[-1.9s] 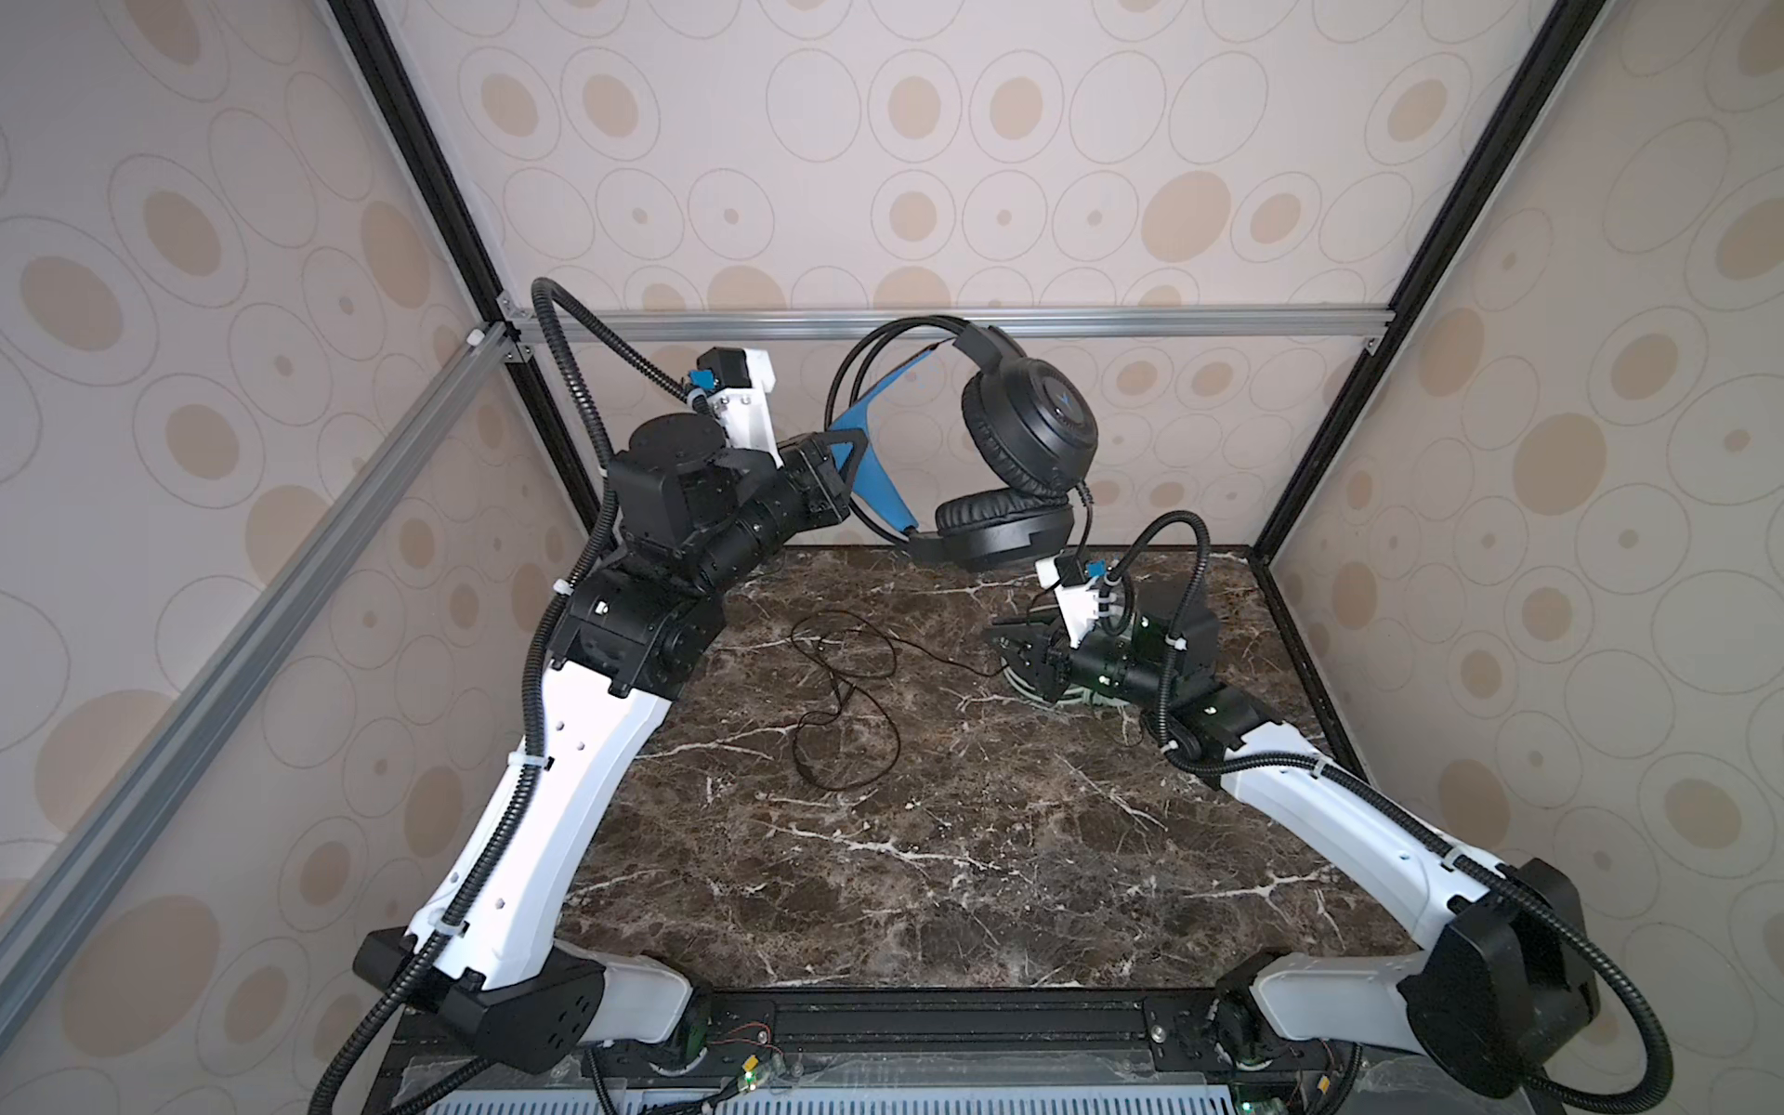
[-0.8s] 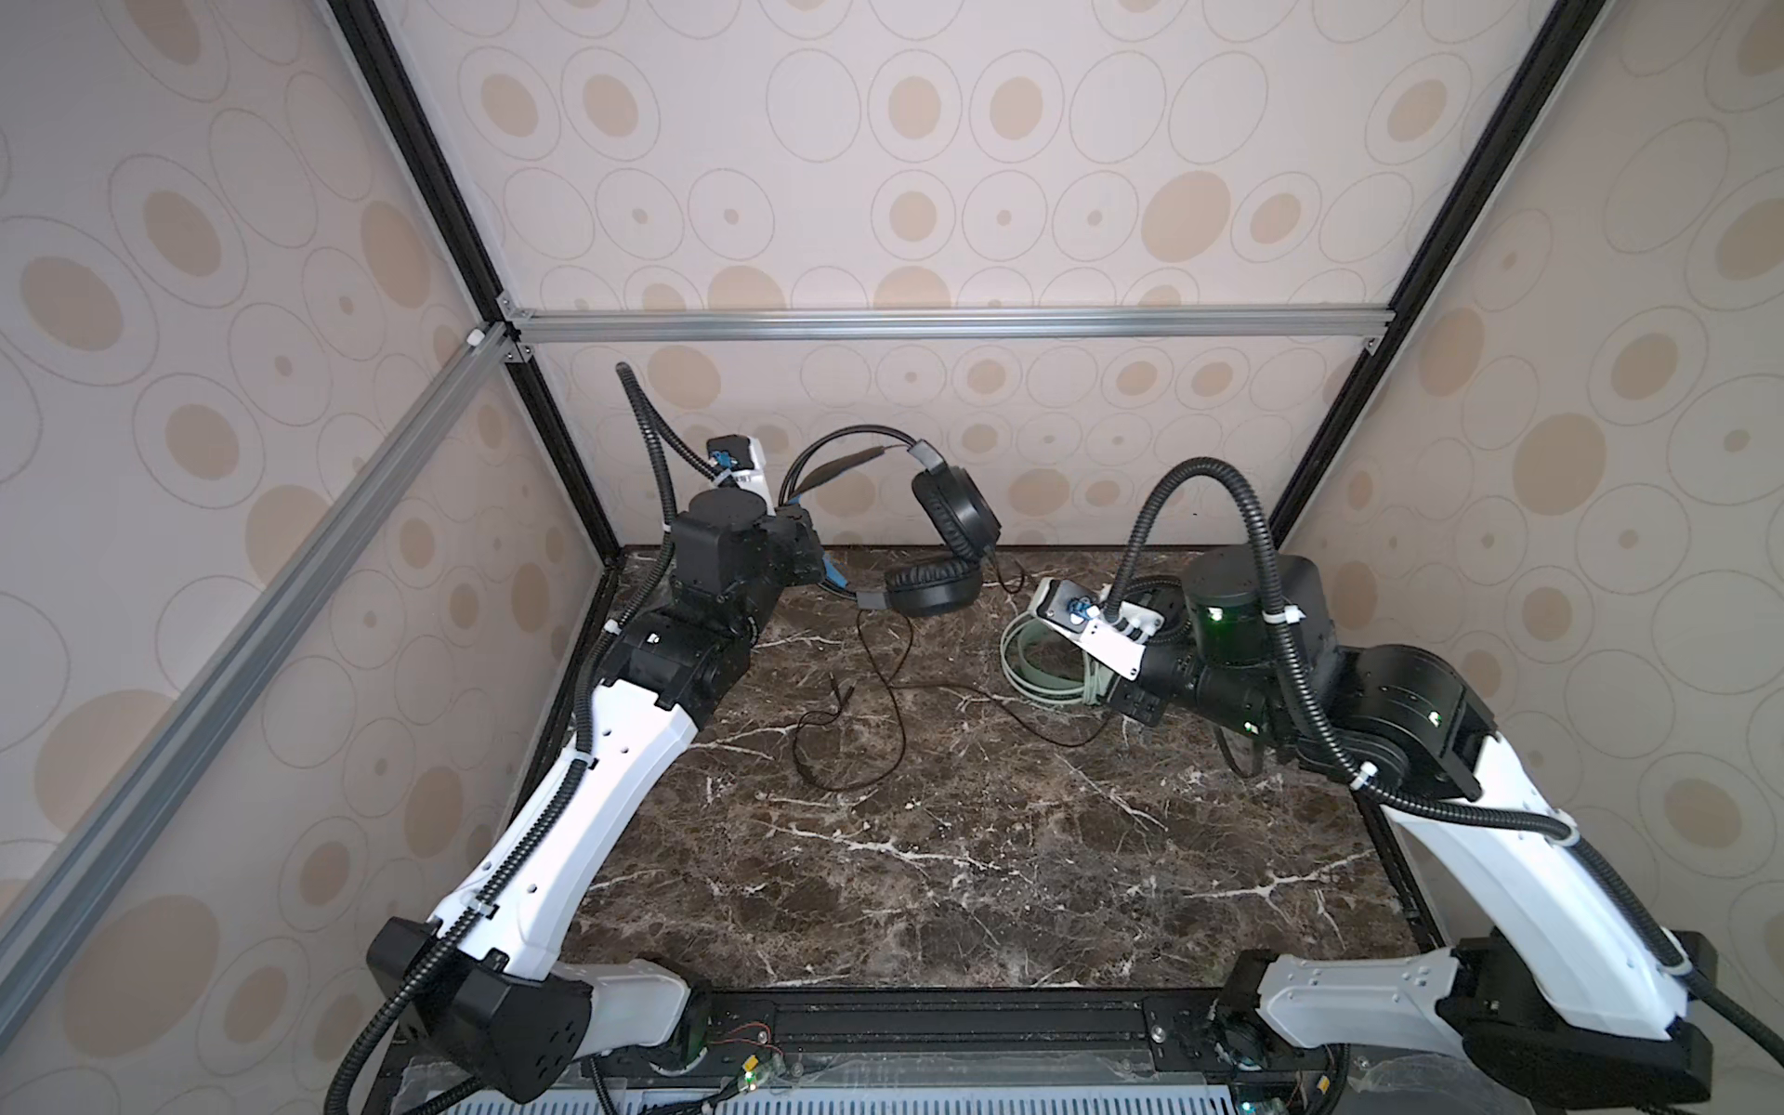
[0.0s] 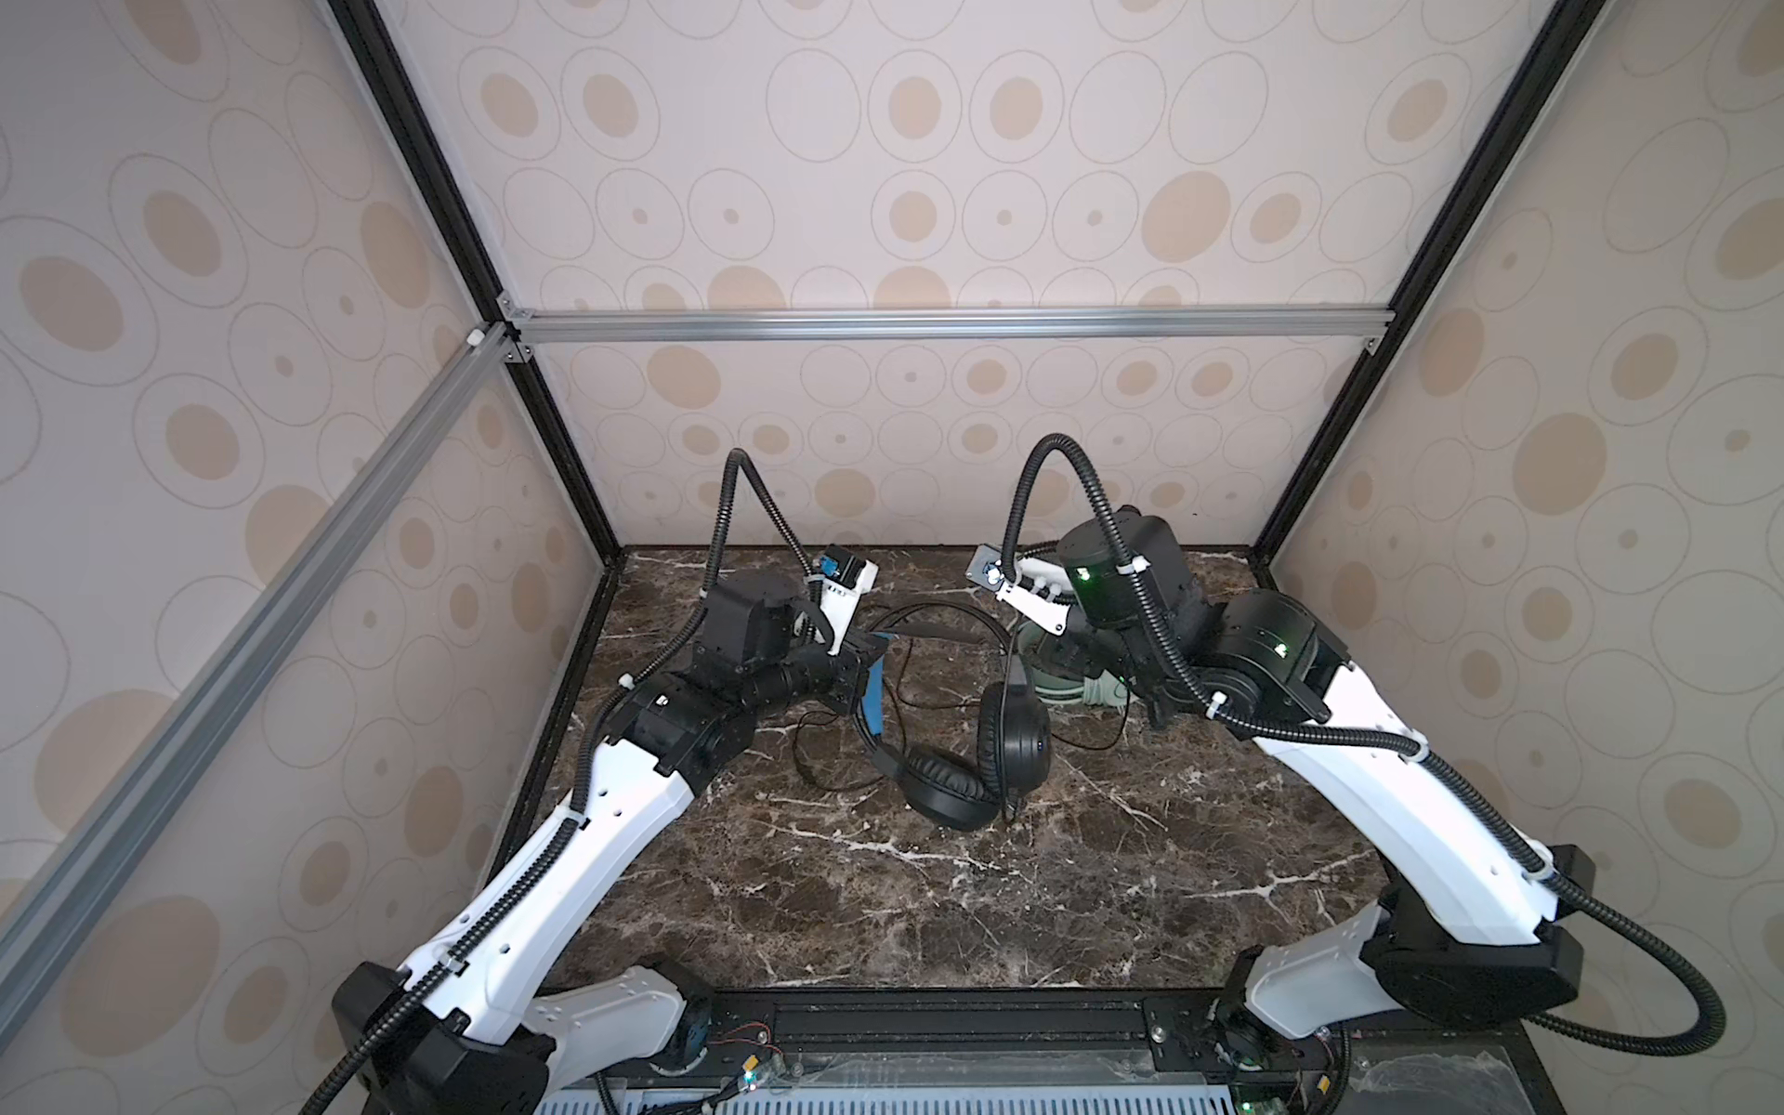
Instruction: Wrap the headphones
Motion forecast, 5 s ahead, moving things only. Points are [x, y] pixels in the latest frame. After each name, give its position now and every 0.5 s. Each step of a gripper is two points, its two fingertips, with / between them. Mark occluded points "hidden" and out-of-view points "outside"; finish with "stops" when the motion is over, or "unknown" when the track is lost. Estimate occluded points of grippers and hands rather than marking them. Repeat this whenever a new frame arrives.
black and blue wired headphones: [956, 722] [983, 726] [1006, 691] [1022, 610] [1029, 549] [1017, 495] [999, 446] [990, 428] [985, 438] [992, 502] [995, 582]
left gripper: [881, 663]/[861, 680] [908, 637]/[885, 658] [926, 593]/[904, 609] [925, 520]/[904, 532] [921, 480]/[900, 491] [904, 458]/[882, 468] [890, 456]/[868, 465] [892, 466]/[870, 475] [899, 482]/[879, 490] [920, 539]/[899, 545] [931, 595]/[909, 603]
right gripper: [1056, 658]/[1065, 666] [1070, 629]/[1078, 638] [1077, 607]/[1083, 618] [1045, 590]/[1050, 602] [1005, 595]/[1010, 606] [980, 600]/[985, 611] [982, 624]/[988, 635] [985, 661]/[992, 671] [975, 709]/[983, 718] [1010, 709]/[1019, 717] [1051, 696]/[1060, 705]

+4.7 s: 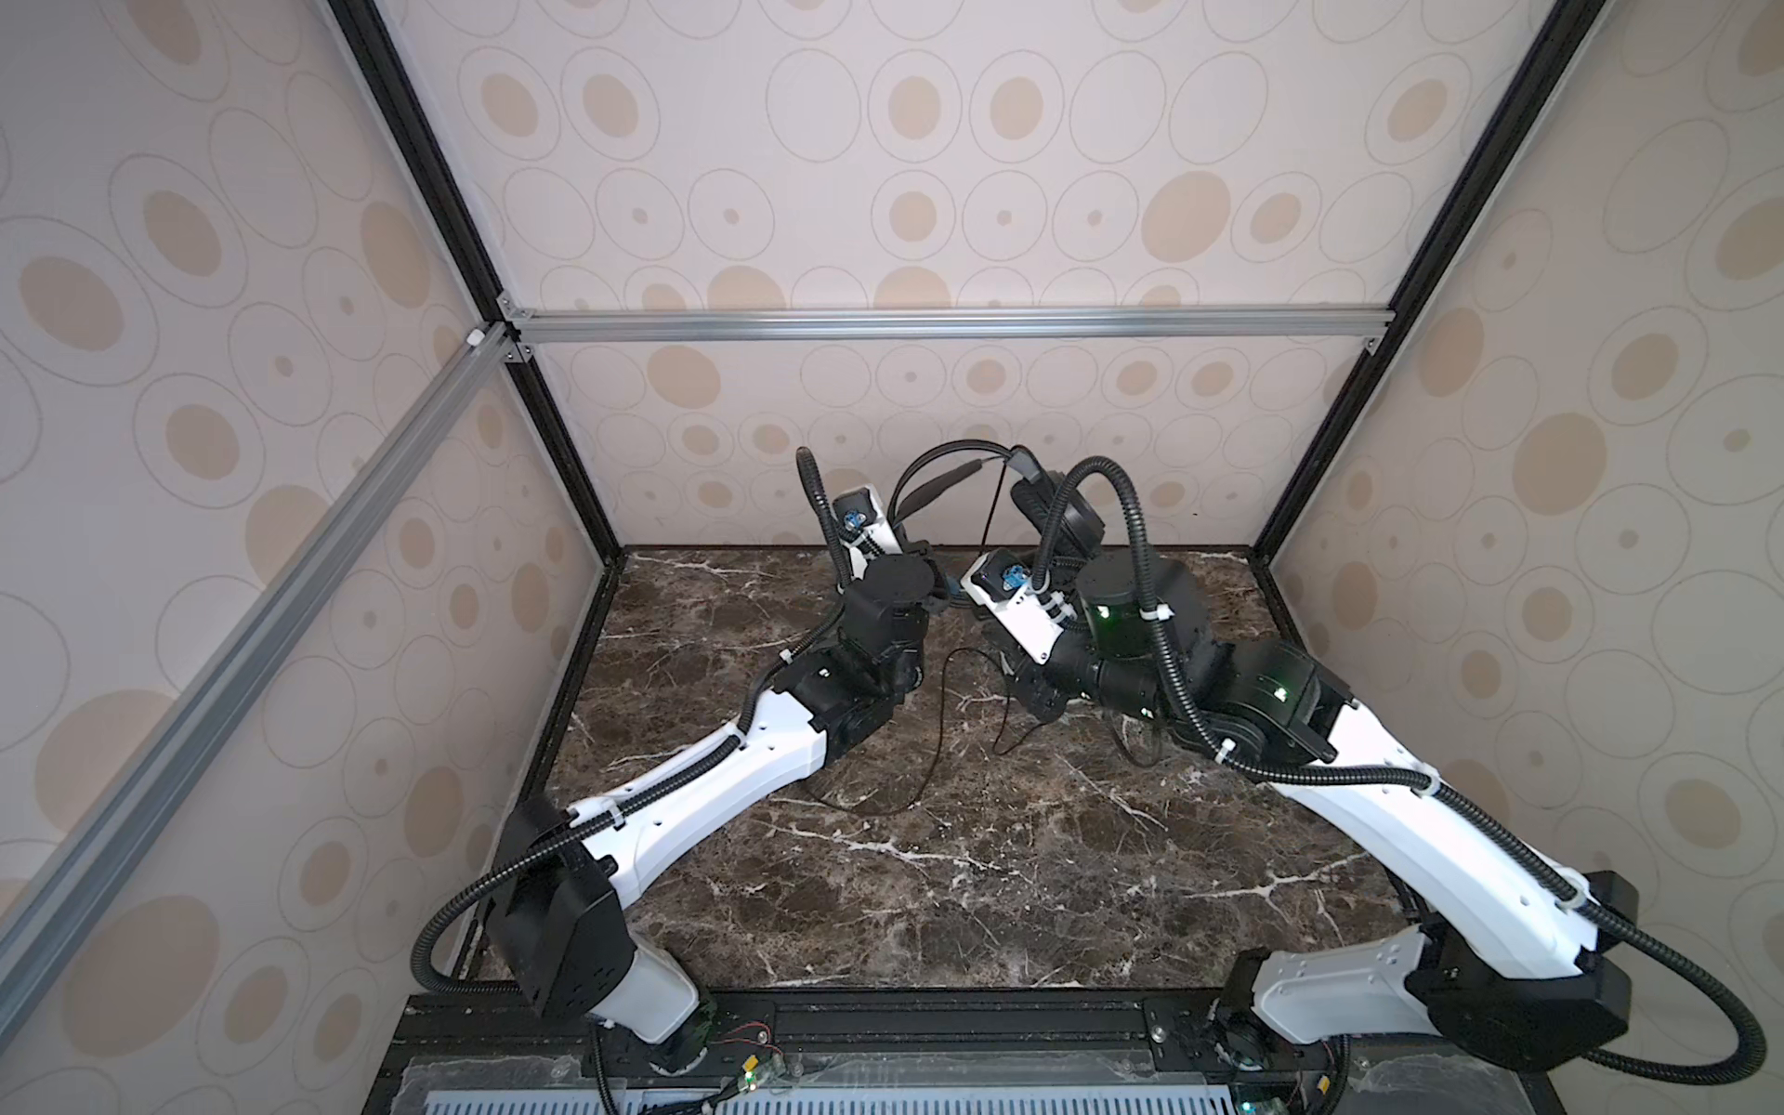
black and blue wired headphones: [998, 535] [992, 613] [986, 681] [984, 727] [984, 737] [984, 739] [989, 733] [987, 755] [997, 750] [995, 745] [1000, 725]
left gripper: [931, 569]/[909, 574] [931, 613]/[909, 622] [921, 665]/[899, 673] [915, 700]/[893, 707] stops
right gripper: [1031, 700]/[1040, 708] [1065, 694]/[1073, 702] [1053, 708]/[1061, 716] [1057, 726]/[1065, 735] [1065, 725]/[1073, 733] [1068, 722]/[1076, 730] [1075, 719]/[1084, 728] [1079, 711]/[1087, 719] [1094, 691]/[1102, 699] [1129, 662]/[1138, 673] [1147, 658]/[1155, 669]

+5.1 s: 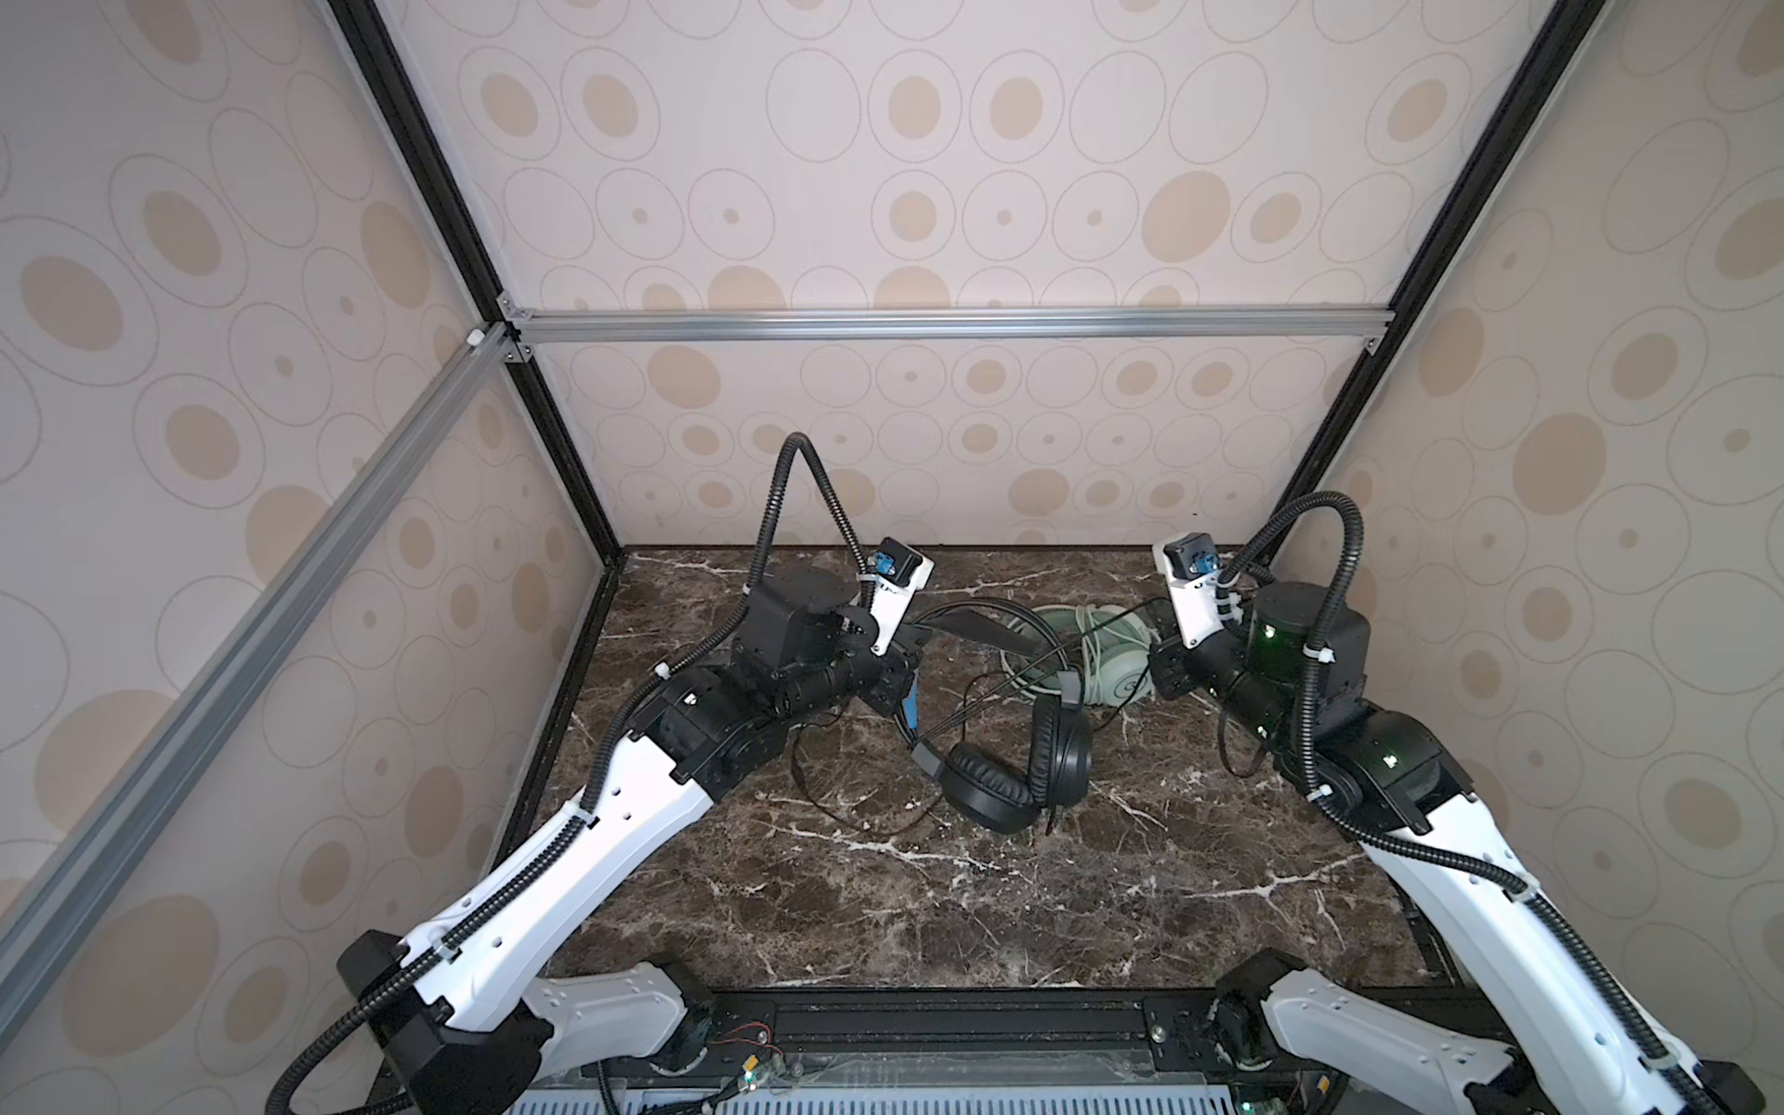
black and blue wired headphones: [1001, 722] [1012, 709] [1032, 685] [1063, 634] [1073, 573] [1071, 543] [1014, 465] [980, 413] [955, 425] [930, 458] [926, 525]
left gripper: [911, 700]/[889, 711] [913, 664]/[891, 682] [937, 597]/[912, 622] [963, 536]/[938, 554] [959, 486]/[934, 500] [948, 461]/[926, 473] [889, 436]/[867, 447] [860, 433]/[838, 445] [859, 469]/[837, 479] [864, 515]/[842, 524] [869, 578]/[844, 584]
right gripper: [1149, 658]/[1157, 669] [1133, 612]/[1140, 623] [1106, 581]/[1112, 592] [1042, 569]/[1047, 581] [1006, 571]/[1011, 582] [991, 584]/[996, 596] [979, 611]/[984, 623] [961, 645]/[969, 657] [963, 698]/[971, 708] [972, 757]/[981, 765] [983, 748]/[992, 756]

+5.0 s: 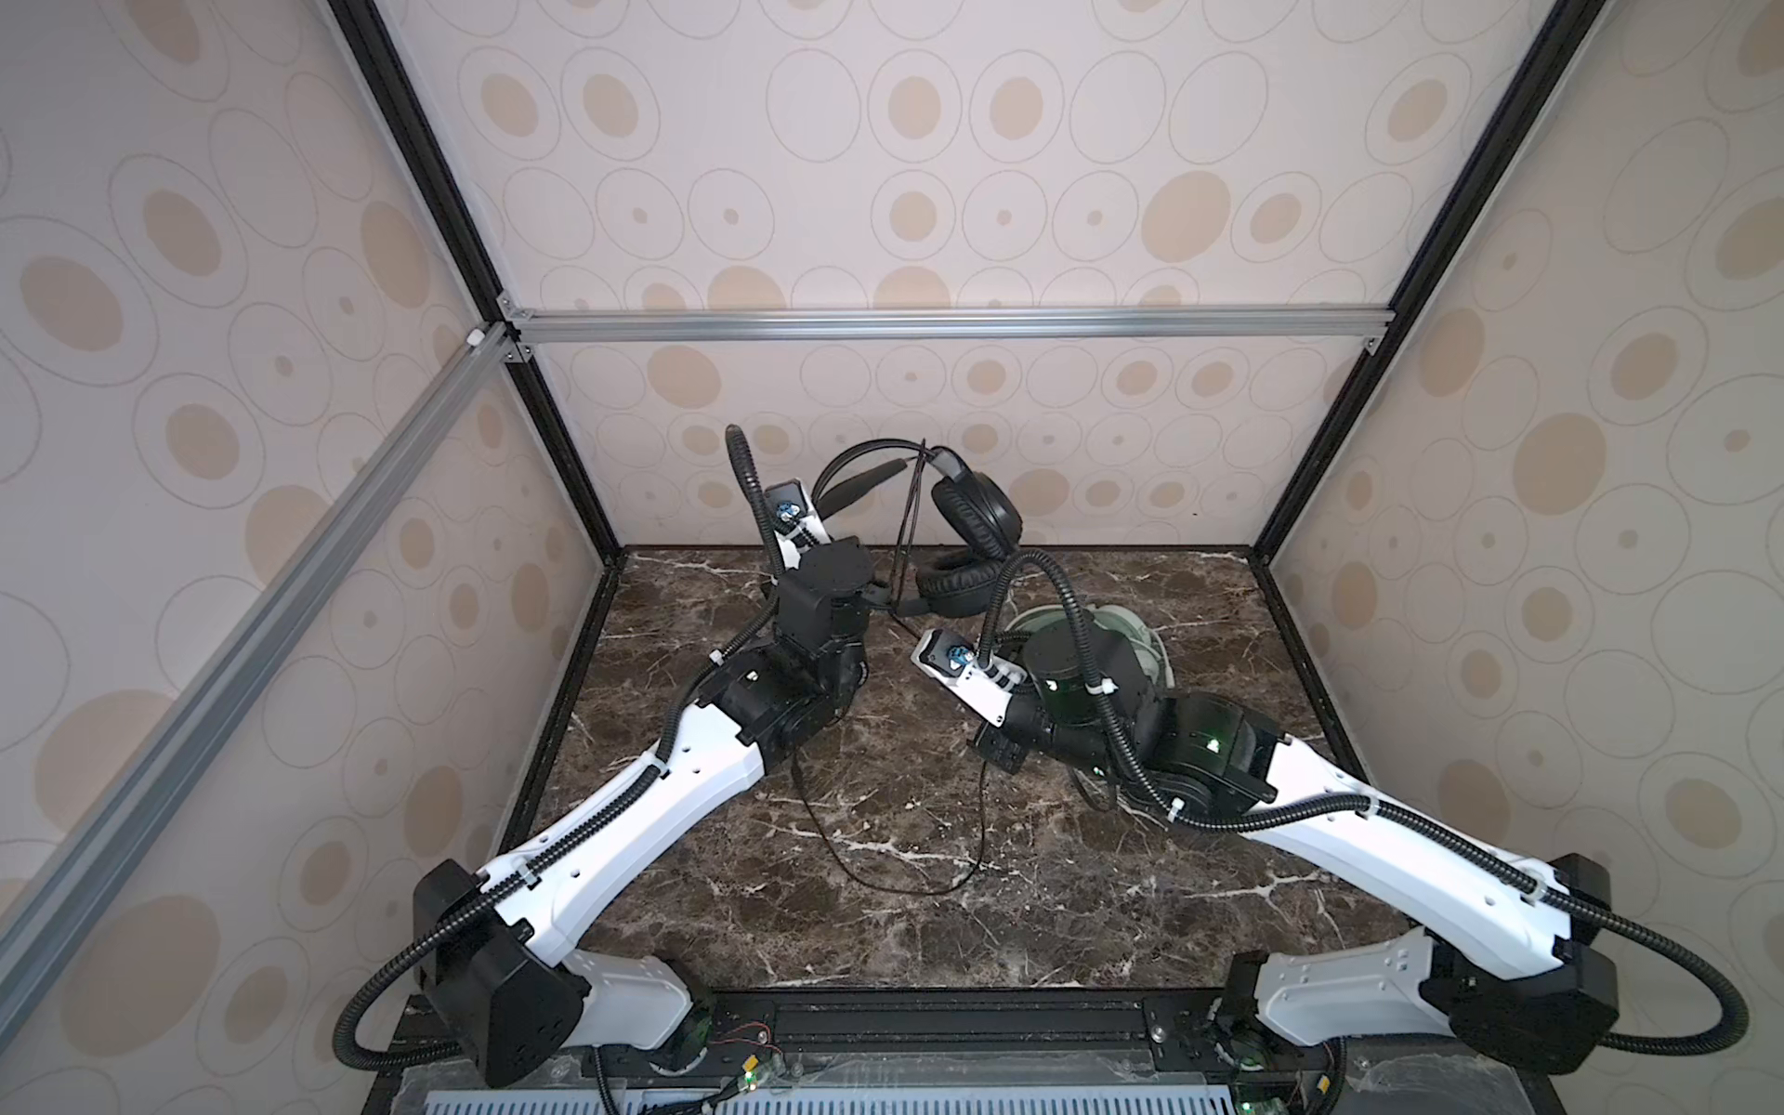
black and blue wired headphones: [926, 530] [903, 599] [922, 649] [937, 671] [944, 682] [952, 693] [956, 699] [958, 695] [957, 701] [947, 714] [947, 732]
left gripper: [870, 583]/[845, 588] [859, 636]/[836, 641] [866, 667]/[844, 673] [874, 680]/[852, 685] [879, 685]/[857, 691] [884, 691]/[861, 696] [887, 694]/[865, 699] [891, 689]/[869, 695] [888, 693]/[865, 699] [877, 704]/[855, 709] [873, 714]/[851, 720]
right gripper: [984, 747]/[992, 755] [987, 755]/[995, 764] [1000, 751]/[1008, 759] [1016, 744]/[1024, 753] [1025, 744]/[1033, 753] [1034, 744]/[1043, 753] [1033, 742]/[1042, 750] [1027, 725]/[1035, 734] [1026, 722]/[1034, 730] [1050, 684]/[1058, 692] [1083, 643]/[1091, 652]

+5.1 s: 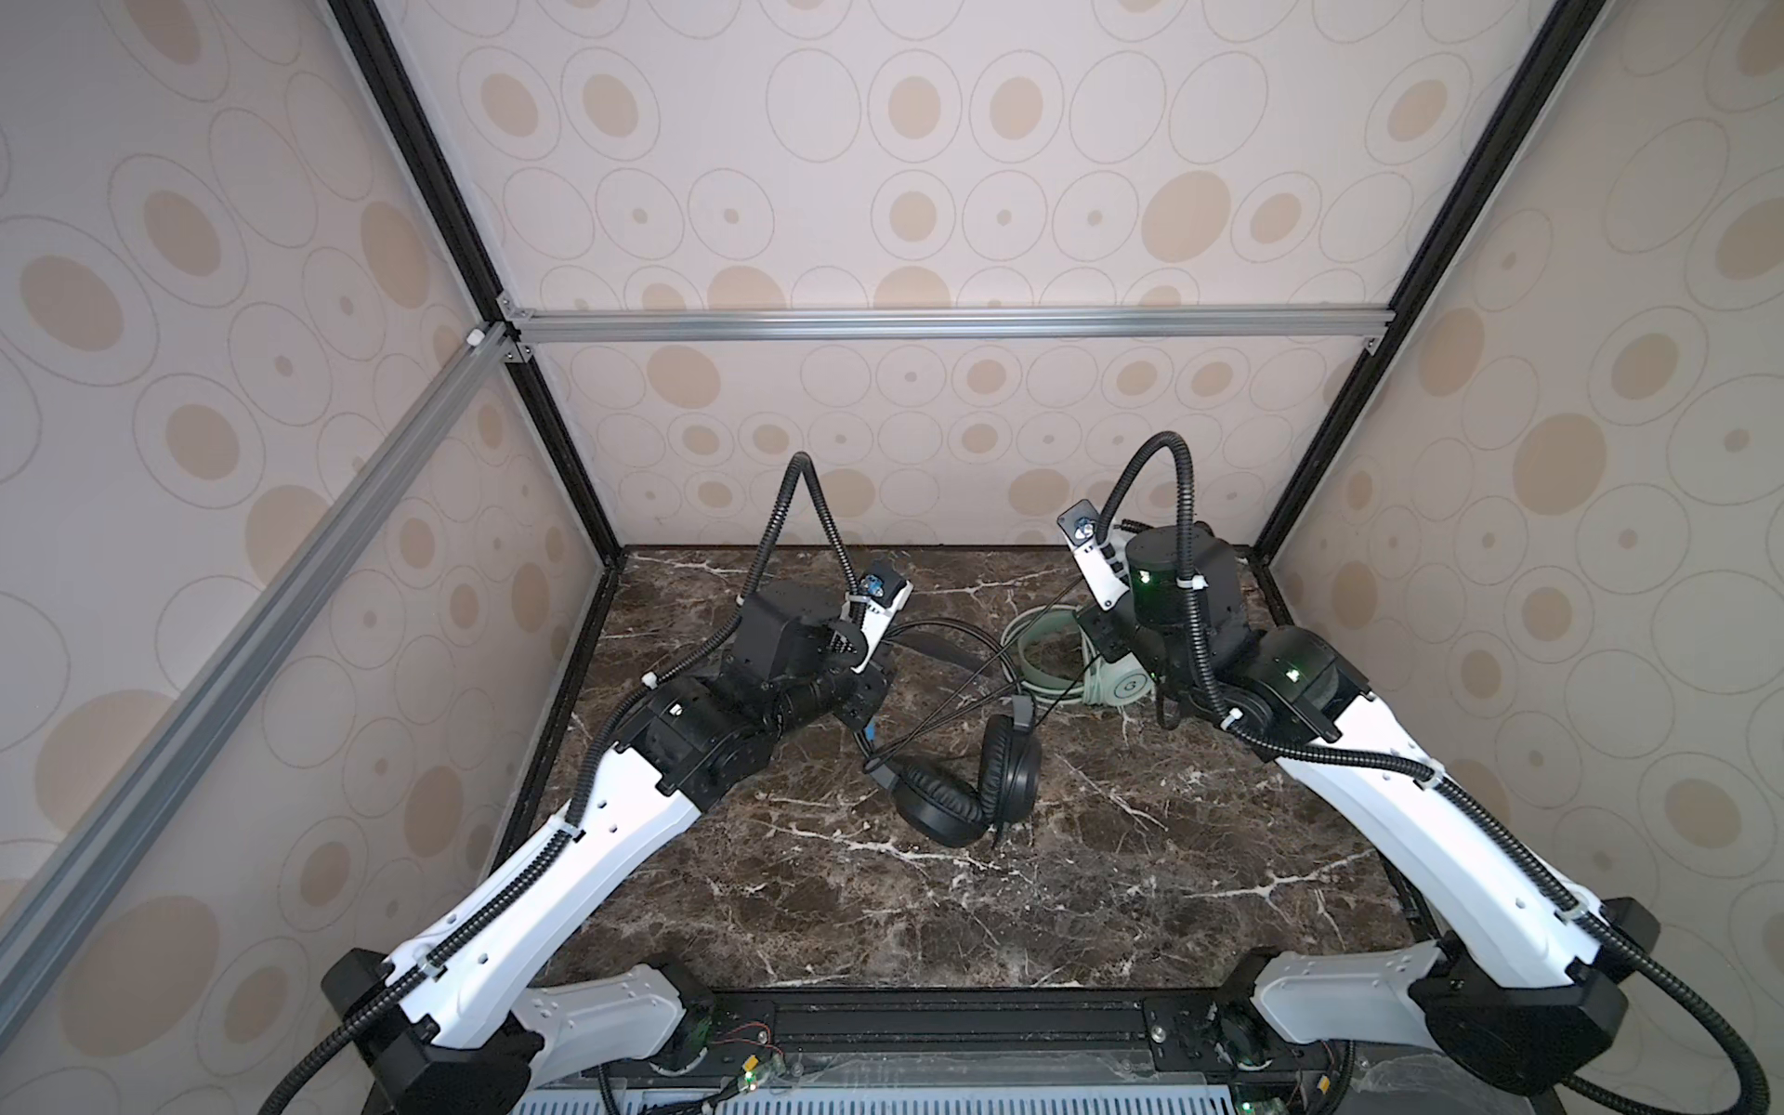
black and blue wired headphones: [948, 736] [959, 722] [970, 728] [990, 713] [1017, 687] [1042, 631] [1048, 587] [1022, 525] [996, 462] [966, 411] [928, 422]
left gripper: [873, 716]/[850, 722] [878, 708]/[856, 716] [884, 700]/[861, 714] [898, 651]/[875, 672] [922, 597]/[897, 615] [934, 536]/[909, 552] [941, 513]/[916, 526] [909, 483]/[885, 496] [876, 453]/[853, 465] [845, 433]/[823, 443] [837, 466]/[815, 475]
right gripper: [1090, 636]/[1098, 644] [1118, 644]/[1126, 652] [1112, 633]/[1121, 644] [1104, 607]/[1112, 618] [1085, 578]/[1090, 589] [1030, 574]/[1035, 585] [976, 586]/[982, 597] [965, 602]/[971, 613] [954, 617]/[959, 628] [944, 640]/[950, 651] [944, 685]/[952, 695]

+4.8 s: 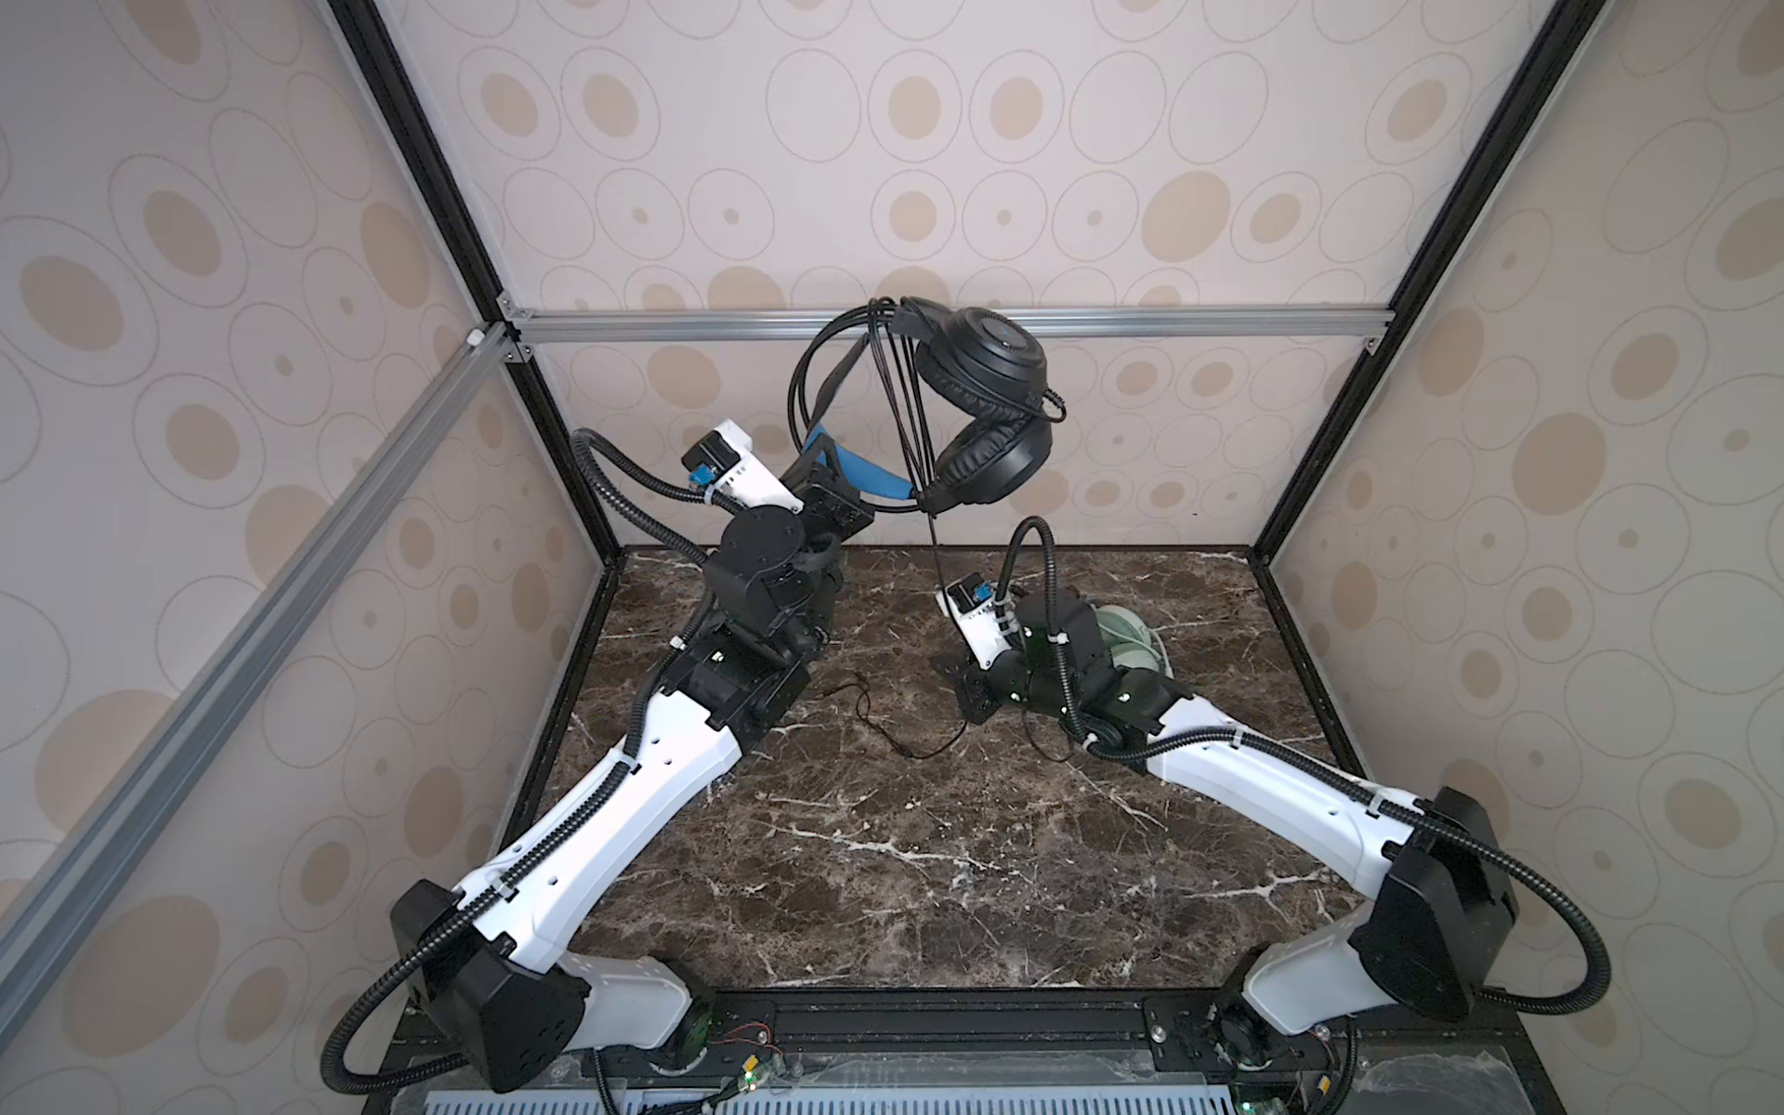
black and blue wired headphones: [937, 407] [916, 444] [907, 527] [904, 586] [907, 609] [912, 625] [916, 641] [924, 655] [933, 669] [957, 654] [990, 619]
left gripper: [831, 443]/[808, 452] [847, 501]/[825, 510] [864, 571]/[839, 577] [862, 623]/[840, 629] [861, 639]/[838, 645] [860, 648]/[837, 653] [859, 656]/[837, 662] [860, 661]/[837, 667] [861, 665]/[839, 673] [875, 631]/[853, 643] [899, 571]/[876, 591]
right gripper: [939, 669]/[948, 680] [951, 708]/[959, 717] [962, 719]/[971, 727] [976, 717]/[984, 725] [984, 716]/[993, 724] [992, 715]/[1000, 723] [999, 714]/[1008, 722] [1024, 685]/[1032, 694] [1053, 650]/[1062, 658] [1072, 625]/[1079, 634] [1083, 608]/[1090, 618]

